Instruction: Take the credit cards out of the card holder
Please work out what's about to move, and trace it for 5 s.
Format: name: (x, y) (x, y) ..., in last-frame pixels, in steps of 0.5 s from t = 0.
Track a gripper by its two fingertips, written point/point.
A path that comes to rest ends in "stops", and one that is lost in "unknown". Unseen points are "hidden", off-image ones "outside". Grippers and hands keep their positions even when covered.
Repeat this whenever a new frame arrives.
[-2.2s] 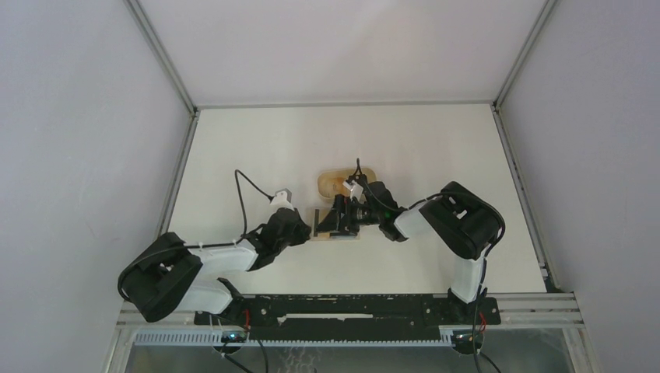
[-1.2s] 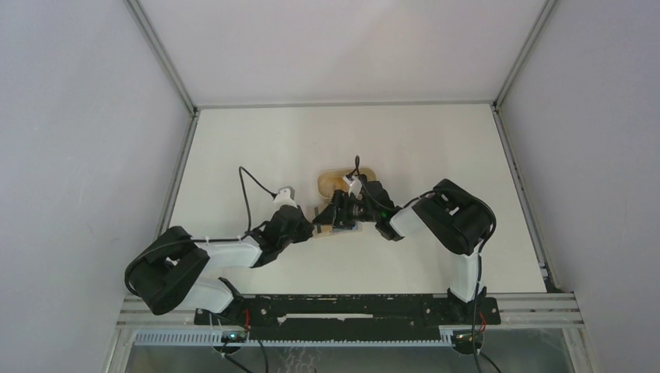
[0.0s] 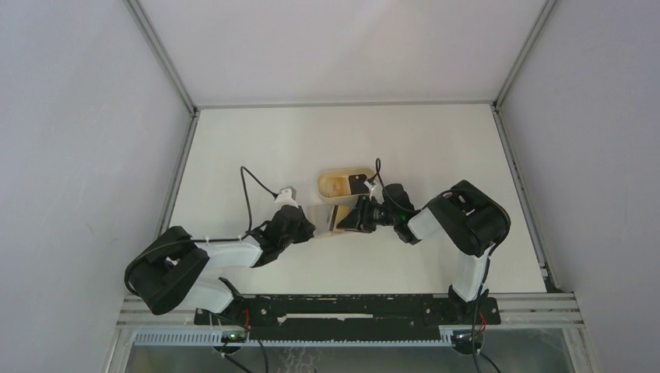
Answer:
beige card holder with blue sleeves: (335, 219) (335, 219) (334, 222) (330, 227) (326, 230) (322, 232) (317, 228) (312, 208) (312, 190) (317, 185) (318, 182)
gold card with black stripe: (344, 218) (349, 217) (349, 185) (346, 182) (343, 185) stops
robot's left gripper: (313, 228)/(313, 228) (313, 228)/(313, 228) (313, 230)/(313, 230) (308, 235)/(308, 235) (306, 237)/(306, 237) (298, 241)/(298, 241) (297, 230)/(297, 230) (300, 202)/(300, 202) (300, 188)/(300, 188) (306, 185)/(306, 185) (305, 183)/(305, 183)
robot's right gripper: (338, 224)/(342, 225) (348, 223)/(348, 223) (352, 200)/(352, 200) (343, 186)/(343, 186) (338, 190)/(338, 190) (338, 188)/(350, 189) (345, 172)/(359, 170) (346, 183)/(358, 180) (335, 173)/(338, 170) (329, 176)/(328, 175) (323, 184)/(321, 182)

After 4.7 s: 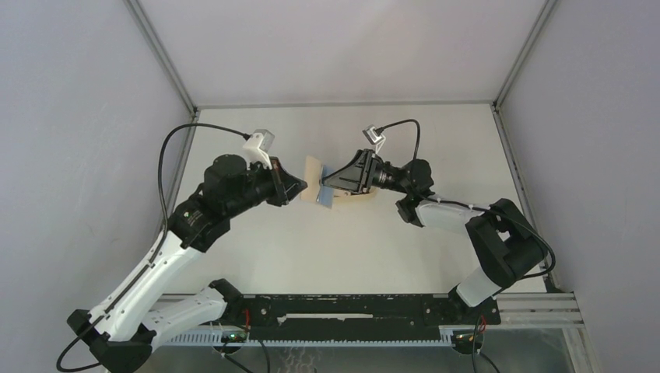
robot's left gripper: (306, 183)/(306, 183) (303, 182)/(303, 182) (304, 182)/(304, 182) (303, 182)/(303, 182) (298, 181)/(298, 181) (293, 179)/(293, 179) (294, 181)/(294, 181) stops

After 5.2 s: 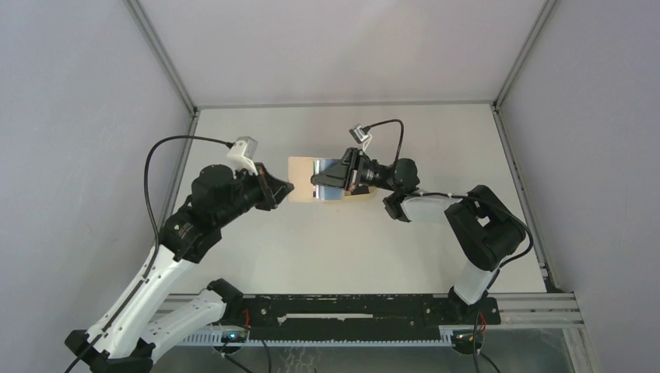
beige card holder with blue sleeves: (316, 179) (303, 182) (289, 191) (294, 202) (315, 214) (320, 223) (322, 227) (321, 230) (317, 227) stops
black credit card: (304, 179) (313, 178) (336, 171) (354, 170) (358, 175) (359, 178) (359, 182) stops
robot's left gripper: (293, 185)/(293, 185) (281, 188)/(281, 188) (266, 189)/(266, 189) (282, 198)/(282, 198) (305, 212)/(305, 212) (304, 224)/(304, 224) (300, 229)/(300, 229) (298, 232)/(298, 232) stops
robot's right gripper: (313, 178)/(313, 178) (321, 172)/(321, 172) (333, 175)/(333, 175) (360, 167)/(360, 167) (367, 169)/(367, 169) (365, 174)/(365, 174) (365, 182)/(365, 182) (365, 175)/(372, 178) (344, 185)/(361, 182) (347, 221)/(361, 217) (352, 220)/(355, 219)

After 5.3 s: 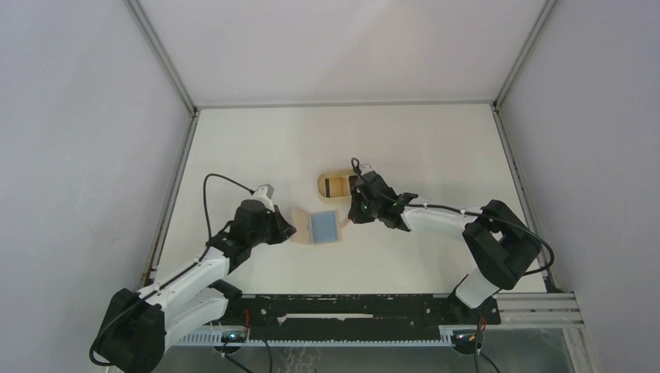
beige card holder with blue sleeves: (316, 227) (316, 227) (320, 226) (332, 225) (336, 223) stops
robot's left gripper: (294, 229)/(294, 229) (294, 229)/(294, 229) (298, 228)/(298, 228) (315, 225)/(318, 225) (323, 220)/(333, 218) (338, 220)/(349, 217) (337, 225)/(347, 219) (338, 225)/(344, 219) (340, 225)/(340, 225) stops

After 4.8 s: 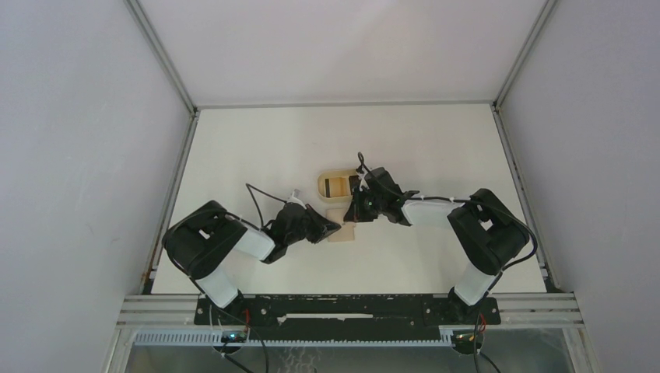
robot's right gripper: (345, 219)/(345, 219) (342, 220)/(342, 220) (342, 219)/(342, 219) (338, 220)/(338, 220) (345, 221)/(345, 221) (342, 222)/(342, 222) (345, 222)/(345, 222) (344, 226)/(356, 223) (346, 228)/(358, 223) (346, 222)/(353, 219) (351, 220)/(351, 220)

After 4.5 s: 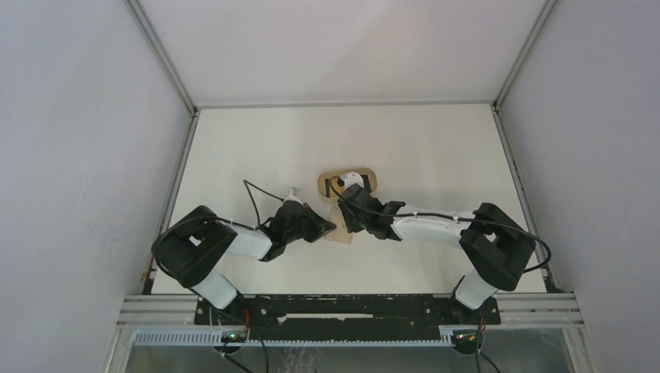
robot's right gripper: (347, 222)/(353, 219) (351, 220)/(351, 220) (344, 224)/(344, 224) (340, 226)/(340, 226) (336, 225)/(336, 225) (336, 225)/(336, 225) (343, 220)/(343, 220) (343, 222)/(343, 222) (340, 223)/(340, 223) (343, 226)/(343, 226) (349, 222)/(349, 222)

